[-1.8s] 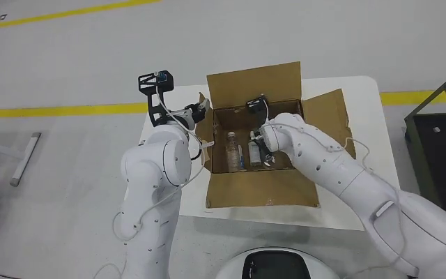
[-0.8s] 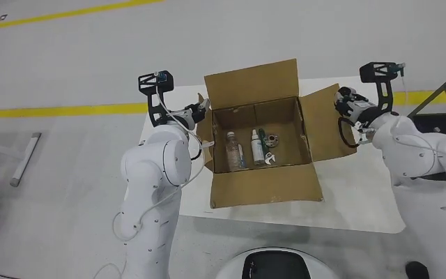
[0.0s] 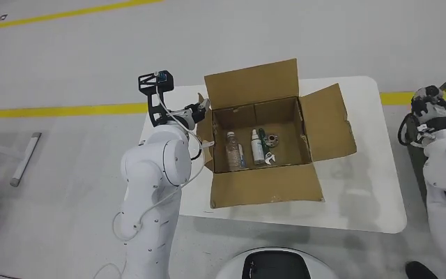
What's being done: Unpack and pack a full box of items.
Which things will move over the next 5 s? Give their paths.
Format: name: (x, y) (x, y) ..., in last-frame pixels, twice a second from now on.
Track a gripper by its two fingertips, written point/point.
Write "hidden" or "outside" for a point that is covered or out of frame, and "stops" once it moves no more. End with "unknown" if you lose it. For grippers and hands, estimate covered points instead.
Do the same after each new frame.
robot's left gripper: (162, 111)/(210, 102) (162, 111)/(210, 102) (162, 111)/(210, 102) (162, 111)/(210, 102) (162, 111)/(210, 102) (164, 111)/(212, 103) (135, 101)/(185, 97) (173, 121)/(174, 121) (202, 122)/(202, 122) (226, 122)/(226, 123) (228, 133)/(228, 133)
robot's right gripper: (420, 88)/(420, 88) (343, 108)/(343, 108) (309, 106)/(309, 106) (279, 133)/(279, 133) (307, 95)/(307, 95) (328, 86)/(328, 86) (320, 92)/(321, 92) (319, 93)/(319, 93) (327, 91)/(328, 91) (347, 98)/(347, 99) (326, 113)/(326, 113)

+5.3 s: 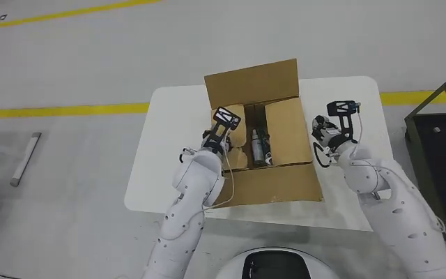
cardboard box: (261, 137) (253, 138) (242, 144) (242, 144) (241, 146) (239, 152) stops
white spray bottle: (257, 148) (253, 149) (240, 151) stops
robot's left gripper: (214, 125)/(231, 135) (178, 110)/(222, 126) (162, 103)/(211, 111) (157, 104)/(207, 110) (150, 110)/(199, 113) (143, 114)/(192, 116) (136, 119)/(185, 119) (140, 123)/(188, 126) (141, 123)/(190, 127) (120, 146)/(167, 158) (127, 169)/(167, 187)
robot's right gripper: (312, 120)/(312, 120) (299, 135)/(300, 135) (311, 124)/(311, 124) (304, 84)/(304, 84) (286, 82)/(287, 82) (287, 94)/(287, 94) (284, 112)/(285, 111) (280, 121)/(281, 120) stops

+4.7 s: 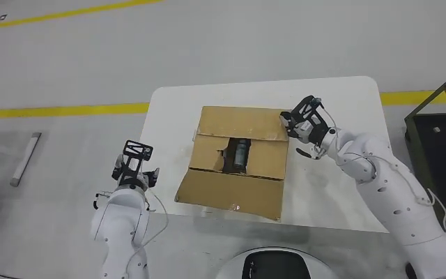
cardboard box: (238, 153) (238, 153) (244, 148) (249, 144) (252, 142) stops
robot's left gripper: (115, 160)/(160, 172) (140, 168)/(178, 190) (165, 146)/(204, 171) (169, 133)/(209, 153) (169, 135)/(208, 154) (167, 133)/(207, 151) (161, 130)/(203, 145) (158, 137)/(198, 151) (168, 144)/(205, 157) (171, 135)/(208, 147) (170, 128)/(209, 137)
robot's right gripper: (278, 117)/(279, 116) (278, 119)/(278, 119) (288, 106)/(288, 106) (299, 83)/(299, 83) (264, 115)/(265, 115) (259, 122)/(259, 122) (258, 124)/(259, 123) stops

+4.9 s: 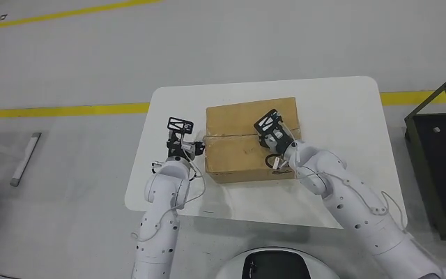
robot's left gripper: (170, 130)/(209, 139) (167, 122)/(207, 131) (178, 112)/(219, 123) (201, 104)/(241, 122) (233, 104)/(269, 129) (256, 104)/(290, 133) (229, 97)/(271, 119) (152, 123)/(200, 131) (109, 150)/(161, 147) (106, 153)/(158, 149) (106, 153)/(158, 149)
robot's right gripper: (256, 126)/(256, 126) (256, 126)/(256, 126) (259, 121)/(260, 120) (301, 97)/(301, 97) (339, 97)/(340, 97) (357, 105)/(358, 105) (350, 102)/(351, 102) (283, 113)/(284, 113) (230, 125)/(230, 124) (212, 128)/(212, 128) (220, 127)/(220, 127)

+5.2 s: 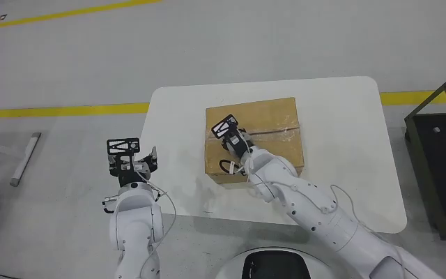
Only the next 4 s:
robot's left gripper: (106, 153)/(158, 149) (106, 153)/(158, 149) (106, 153)/(158, 149) (106, 153)/(158, 149) (106, 153)/(158, 149) (106, 153)/(158, 149) (108, 153)/(159, 149) (148, 144)/(197, 150) (155, 145)/(204, 155)
robot's right gripper: (223, 128)/(223, 128) (231, 127)/(231, 127) (238, 129)/(239, 129) (249, 127)/(249, 126) (263, 128)/(264, 128) (277, 125)/(277, 125) (292, 120)/(292, 120) (351, 118)/(352, 118) (349, 136)/(376, 130)

